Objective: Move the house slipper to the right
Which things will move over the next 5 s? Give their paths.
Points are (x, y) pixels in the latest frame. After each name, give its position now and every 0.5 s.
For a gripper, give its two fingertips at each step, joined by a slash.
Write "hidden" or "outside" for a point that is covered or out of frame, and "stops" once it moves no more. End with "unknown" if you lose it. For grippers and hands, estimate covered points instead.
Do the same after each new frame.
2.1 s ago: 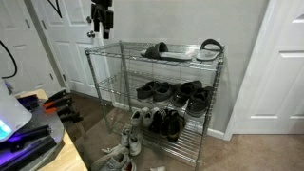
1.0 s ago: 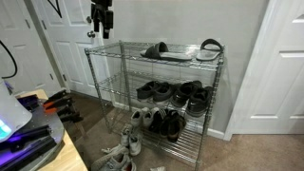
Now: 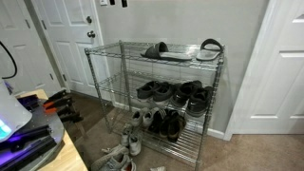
gripper: (124, 7)/(113, 6) outside outside outside (158, 2)/(148, 4) (156, 20)/(147, 20) (155, 27)/(147, 26) (155, 28)/(146, 27) (160, 38)/(149, 37) (161, 41)/(150, 40) (166, 44)/(155, 43)

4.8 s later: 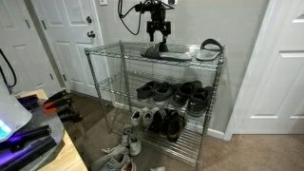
black and gray slipper: (164, 53) (164, 53) (164, 53) (163, 53) (158, 52) (153, 52) (153, 52) (153, 52) (153, 52) (151, 52) (145, 52)
gripper: (164, 43)/(153, 42) (166, 43)/(155, 42) (164, 39)/(152, 37) (164, 45)/(154, 42) (152, 46)/(145, 38) (149, 41)/(143, 31) (152, 40)/(146, 30) (158, 43)/(151, 35) (152, 46)/(146, 37) (144, 47)/(141, 39) (141, 46)/(140, 43)

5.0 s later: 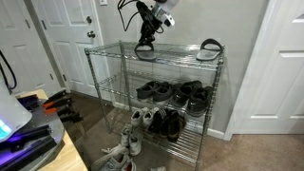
black and gray slipper: (145, 52) (148, 47) (157, 41) (165, 33) (169, 35) (177, 37) (180, 41) (183, 43) (184, 42) stops
gripper: (141, 46)/(140, 43) (143, 42)/(143, 42) (154, 37)/(154, 37) (162, 30)/(162, 29) (167, 32)/(167, 32) (176, 33)/(176, 32) (181, 37)/(181, 36) (183, 38)/(183, 37) (185, 37)/(185, 37) stops

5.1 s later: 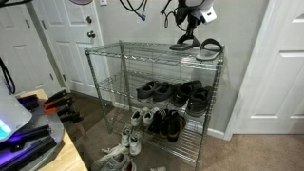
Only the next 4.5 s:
black and gray slipper: (185, 43) (185, 43) (186, 43) (188, 44) (189, 46) stops
gripper: (186, 38)/(186, 37) (186, 38)/(186, 37) (186, 38)/(186, 38) (190, 38)/(190, 37) (191, 39)/(192, 37) (192, 42)/(193, 34) (194, 40)/(196, 29) (199, 32)/(201, 20) (205, 26)/(207, 13) (203, 24)/(205, 9)

